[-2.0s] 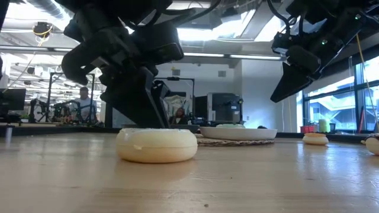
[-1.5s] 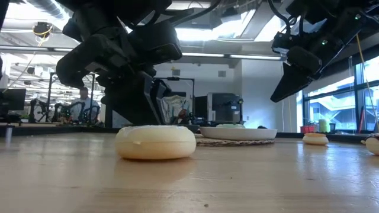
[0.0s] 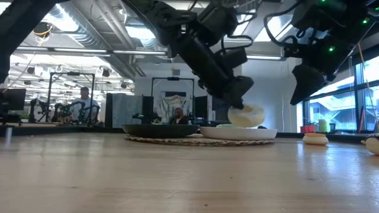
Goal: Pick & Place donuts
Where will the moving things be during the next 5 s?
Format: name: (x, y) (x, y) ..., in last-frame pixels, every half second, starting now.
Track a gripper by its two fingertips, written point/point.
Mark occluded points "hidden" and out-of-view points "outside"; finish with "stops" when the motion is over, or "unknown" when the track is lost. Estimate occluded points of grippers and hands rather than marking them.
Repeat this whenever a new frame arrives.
large white-iced donut: (246, 116) (244, 120) (244, 123) (242, 124) (241, 126) stops
chocolate-drizzled donut: (378, 145) (378, 145) (378, 145) (378, 145) (378, 145) (378, 145) (378, 145) (378, 145) (378, 145) (378, 144) (365, 130)
robot's left gripper: (240, 107)/(240, 107) (237, 111)/(237, 111) (237, 115)/(238, 116) (233, 115)/(237, 117) (231, 112)/(237, 116) (217, 74)/(222, 73) (182, 61)/(185, 56) (181, 63)/(183, 58) (181, 62)/(183, 58) (181, 62)/(183, 58) (165, 59)/(166, 54)
robot's right gripper: (292, 104)/(297, 101) (291, 103)/(296, 101) (292, 103)/(296, 101) (292, 103)/(296, 101) (292, 103)/(296, 101) (309, 108)/(307, 110) (356, 98)/(358, 102) outside outside outside outside

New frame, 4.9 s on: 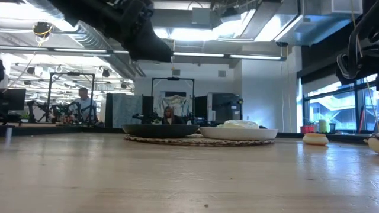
chocolate-drizzled donut: (378, 143) (310, 78) (250, 75) (253, 102) (255, 111) (257, 121) stops
robot's left gripper: (171, 60)/(173, 55) (155, 55)/(157, 48) (155, 55)/(157, 48) (155, 55)/(157, 48) (155, 56)/(157, 49) (155, 56)/(157, 49) (155, 55)/(157, 49) (154, 45)/(148, 35) (119, 83)/(95, 73) (62, 85)/outside outside
robot's right gripper: outside (313, 75)/(313, 75) (253, 75)/(253, 76) (254, 102)/(254, 102) (258, 123)/(259, 123) (259, 124)/(260, 126) (246, 101)/(248, 104) (250, 78)/(252, 81) (251, 85)/(254, 85) (248, 98)/(252, 98) (244, 100)/(247, 100)

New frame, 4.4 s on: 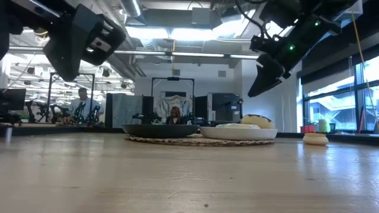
small white-iced donut: hidden hidden hidden hidden (1, 95) (132, 82) (153, 106) (151, 114) (151, 114) (150, 114) (148, 119)
robot's left gripper: (72, 76)/(12, 56) outside outside outside (15, 95)/outside (151, 71)/(151, 71) (155, 106)/(155, 106) (150, 112)/(151, 112) (150, 112)/(150, 112) (149, 112)/(150, 112) (145, 119)/(145, 119)

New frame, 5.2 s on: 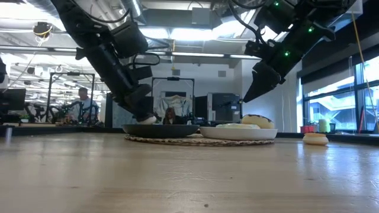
small white-iced donut: (147, 121) (146, 121) (147, 124) (148, 127) (149, 127) (153, 127) (154, 126) (157, 124) stops
robot's left gripper: (145, 120)/(146, 120) (145, 120)/(145, 120) (145, 120)/(145, 120) (145, 126)/(145, 127) (145, 127)/(146, 127) (148, 125)/(151, 126) (144, 125)/(149, 127) (146, 120)/(151, 122) (148, 117)/(153, 118) (156, 117)/(160, 117) (145, 121)/(149, 122)

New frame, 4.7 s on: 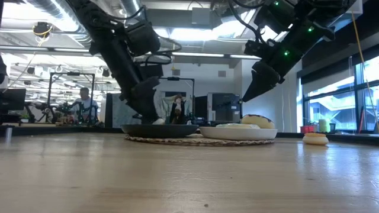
robot's left gripper: (151, 120)/(155, 120) (146, 120)/(150, 122) (148, 117)/(152, 119) (151, 115)/(156, 117) (153, 115)/(158, 117) (148, 128)/(153, 132) (147, 124)/(151, 128) (145, 117)/(149, 121) (153, 113)/(159, 116) (153, 115)/(159, 117) (149, 124)/(155, 127)

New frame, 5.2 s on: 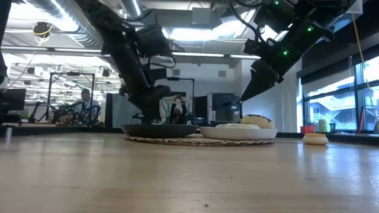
pink-iced donut: hidden hidden hidden hidden hidden hidden hidden hidden (257, 80) (226, 93) (218, 112)
robot's left gripper: (152, 116)/(158, 118) (169, 86)/(175, 85) (176, 75)/(179, 71) (176, 75)/(178, 71) (181, 64)/(184, 58) (183, 60)/(185, 55) (183, 59)/(185, 54) (182, 60)/(185, 55) (173, 82)/(173, 81) (166, 93)/(165, 93) (164, 95)/(163, 96)
robot's right gripper: (243, 99)/(246, 98) (279, 104)/(281, 103) (343, 85)/(337, 94) outside outside outside outside outside (265, 76)/(265, 76) (226, 83)/(227, 83) (224, 108)/(224, 108)

